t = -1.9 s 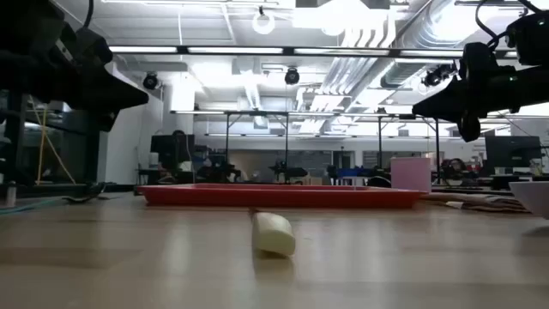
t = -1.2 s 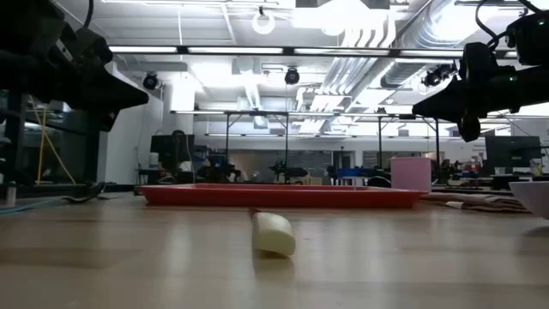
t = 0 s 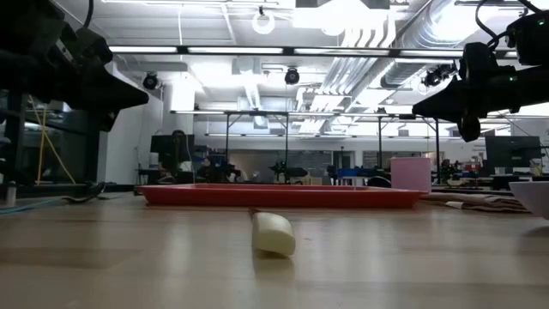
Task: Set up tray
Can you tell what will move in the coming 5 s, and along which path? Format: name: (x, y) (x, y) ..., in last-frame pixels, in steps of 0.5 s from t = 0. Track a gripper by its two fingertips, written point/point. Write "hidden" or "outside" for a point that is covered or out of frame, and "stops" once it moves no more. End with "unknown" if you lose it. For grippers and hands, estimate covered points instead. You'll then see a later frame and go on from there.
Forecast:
robot's left gripper: (146, 102)/(144, 98) (147, 103)/(146, 99) (148, 99)/(148, 93) (153, 105)/(154, 100) (154, 106)/(154, 100) (154, 102)/(155, 97) (157, 78)/(158, 73) (158, 79)/(158, 74) (158, 79)/(158, 74) (152, 101)/(152, 97) (147, 113)/(148, 110)
robot's right gripper: (413, 112)/(413, 112) (413, 112)/(413, 112) (412, 110)/(412, 110) (412, 87)/(412, 87) (417, 63)/(417, 63) (404, 69)/(404, 69) (408, 105)/(408, 105) (409, 132)/(409, 132) stops

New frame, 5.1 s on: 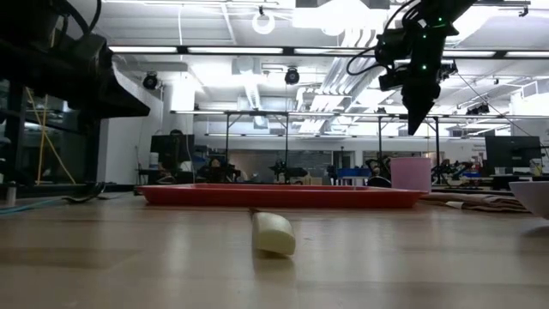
pink mug: (411, 177) (411, 177) (411, 177) (411, 177) (411, 177) (411, 177) (410, 176) (410, 176) (406, 172) (397, 163) (376, 150)
robot's right gripper: (411, 136)/(411, 135) (417, 142)/(416, 142) (420, 154)/(419, 152) (414, 153)/(412, 152) (417, 154)/(415, 152) (414, 156)/(413, 154) (407, 166)/(408, 164) (405, 165)/(405, 165) (404, 165)/(404, 165) (399, 159)/(399, 159) (370, 116)/(370, 116)

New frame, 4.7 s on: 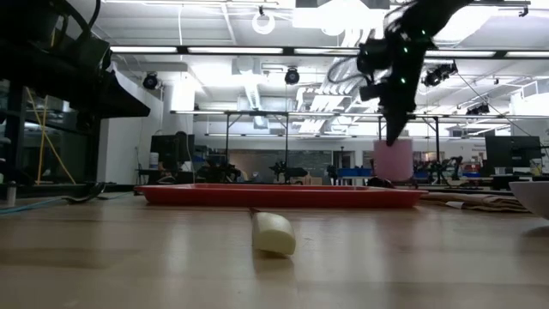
pink mug: (394, 160) (364, 143) (334, 126) (301, 110) (256, 98) (222, 88) (220, 89) (228, 93) stops
robot's left gripper: (148, 114)/(149, 111) (148, 114)/(149, 111) (148, 114)/(149, 111) (152, 102)/(153, 98) (153, 99)/(154, 95) (158, 97)/(159, 94) (183, 98)/(185, 97) (196, 105)/(198, 105) (196, 105)/(198, 105) (194, 105)/(197, 104) (194, 107)/(203, 103)
robot's right gripper: (387, 144)/(387, 144) (360, 99)/(360, 99) (342, 90)/(342, 90) (301, 86)/(301, 86) (257, 69)/(257, 69) (234, 61)/(234, 61) (228, 57)/(228, 57) (240, 66)/(240, 66) (240, 66)/(240, 66) (241, 66)/(241, 66) (234, 63)/(234, 63)

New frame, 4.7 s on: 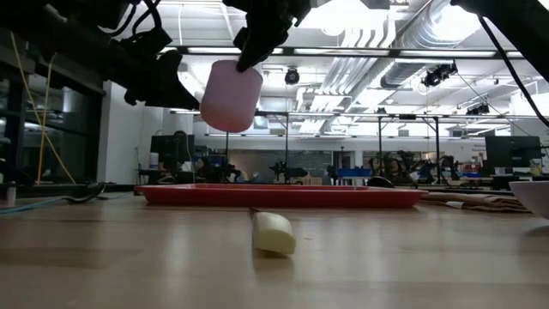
pink mug: (231, 96) (227, 95) (223, 94) (219, 93) (212, 93) (202, 103) (197, 117) (204, 122) (211, 128) (212, 133) (206, 138)
robot's left gripper: (193, 106)/(200, 104) (194, 106)/(202, 104) (198, 99)/(204, 98) (202, 96)/(204, 95) (201, 101)/(201, 100) (193, 109)/(193, 109) (177, 119)/(178, 119) (190, 127)/(191, 127) (198, 133)/(199, 133) (191, 136)/(192, 136) (185, 140)/(186, 140)
robot's right gripper: (241, 68)/(241, 68) (235, 62)/(235, 62) (228, 61)/(228, 62) (229, 64)/(229, 64) (227, 66)/(227, 66) (231, 69)/(229, 71) (240, 58)/(238, 60) (279, 80)/(276, 82) (292, 68)/(291, 70) (308, 46)/(308, 49) (310, 34)/(310, 37)

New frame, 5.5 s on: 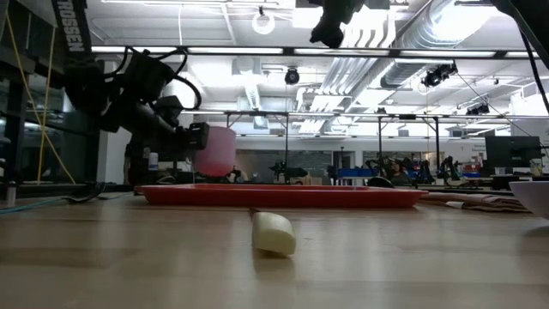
pink mug: (213, 151) (208, 154) (210, 150) (224, 160) (218, 170) (217, 172) stops
robot's left gripper: (193, 153)/(194, 153) (186, 154)/(187, 154) (190, 151)/(191, 150) (204, 158)/(204, 159) (196, 167)/(197, 167) stops
robot's right gripper: (313, 36)/(312, 39) (321, 51)/(321, 54) (330, 58)/(330, 60) (338, 51)/(338, 55) stops

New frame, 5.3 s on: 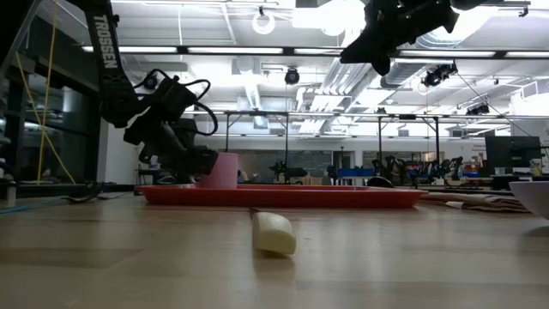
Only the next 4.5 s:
robot's left gripper: (191, 172)/(200, 174) (186, 172)/(200, 175) (177, 168)/(191, 170) (184, 134)/(196, 132) (194, 95)/(199, 78) (182, 81)/(180, 59) (180, 75)/(180, 57) (173, 102)/(170, 85) (170, 117)/(162, 99) (169, 101)/(158, 82)
robot's right gripper: (340, 55)/(340, 58) (340, 56)/(340, 58) (340, 56)/(341, 59) (342, 58)/(342, 61) (345, 46)/(344, 50) (370, 39)/(368, 45) (409, 25)/(406, 31) (453, 34)/(449, 41) (456, 55)/(454, 60) (435, 50)/(433, 54)

